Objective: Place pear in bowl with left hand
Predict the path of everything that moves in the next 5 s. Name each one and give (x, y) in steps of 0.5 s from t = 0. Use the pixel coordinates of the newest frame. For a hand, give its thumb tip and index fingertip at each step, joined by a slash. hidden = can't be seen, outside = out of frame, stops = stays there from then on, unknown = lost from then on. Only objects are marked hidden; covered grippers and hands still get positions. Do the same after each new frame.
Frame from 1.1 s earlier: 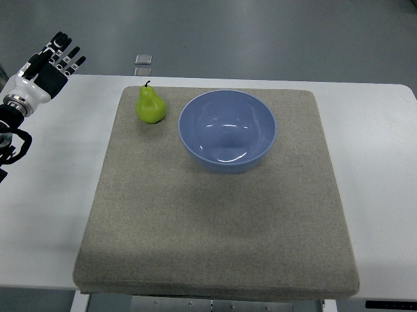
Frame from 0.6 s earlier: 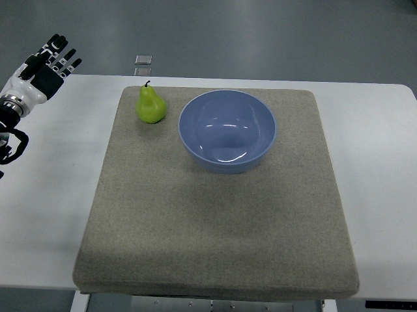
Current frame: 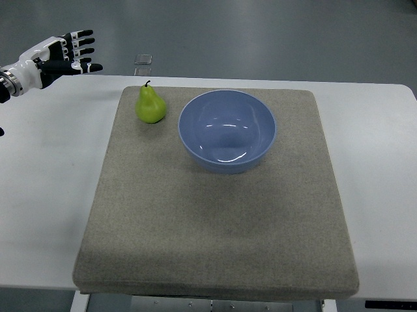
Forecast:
green pear: (151, 106) (151, 106) (151, 106) (153, 107) (154, 109) (160, 96) (170, 75) (222, 123) (224, 141) (221, 139) (218, 143)
black and white robot hand: (101, 68)/(92, 32) (117, 89)/(121, 51) (133, 110)/(150, 70) (143, 120)/(162, 82) (151, 127)/(170, 90) (158, 115)/(176, 85) (167, 96)/(187, 68) (213, 143)/(242, 119) (214, 145)/(252, 108) (203, 88)/(221, 36) (169, 55)/(172, 15)

